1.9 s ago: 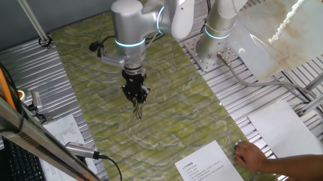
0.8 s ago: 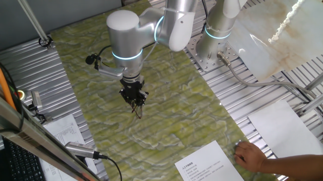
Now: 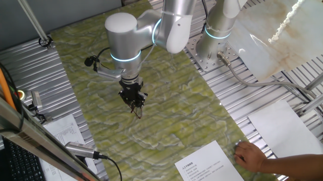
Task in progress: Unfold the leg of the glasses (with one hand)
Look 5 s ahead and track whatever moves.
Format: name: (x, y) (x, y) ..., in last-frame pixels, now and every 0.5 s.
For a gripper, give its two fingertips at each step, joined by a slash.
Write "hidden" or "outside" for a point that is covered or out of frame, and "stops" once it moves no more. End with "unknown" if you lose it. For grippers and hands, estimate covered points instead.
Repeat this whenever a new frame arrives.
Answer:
brown-framed glasses: (137, 108) (137, 108) (137, 108) (138, 108) (138, 108) (138, 106) (139, 101) (139, 99) (140, 98) (140, 96) (137, 95)
gripper: (137, 110)/(133, 109) (137, 110)/(133, 109) (136, 111)/(134, 110) (136, 110)/(136, 110) (137, 109)/(136, 109) (137, 105)/(137, 105) (138, 100)/(137, 100) (138, 98)/(137, 98) (138, 96)/(137, 96) stops

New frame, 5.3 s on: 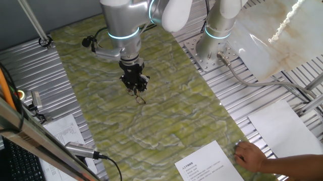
gripper: (140, 95)/(136, 94) (138, 95)/(134, 94) (132, 99)/(128, 98) (123, 102)/(122, 102) (121, 106)/(121, 106) (121, 105)/(121, 105) (119, 103)/(119, 103) (123, 101)/(121, 100) (124, 102)/(120, 100) (122, 100)/(122, 100) (123, 100)/(123, 100)

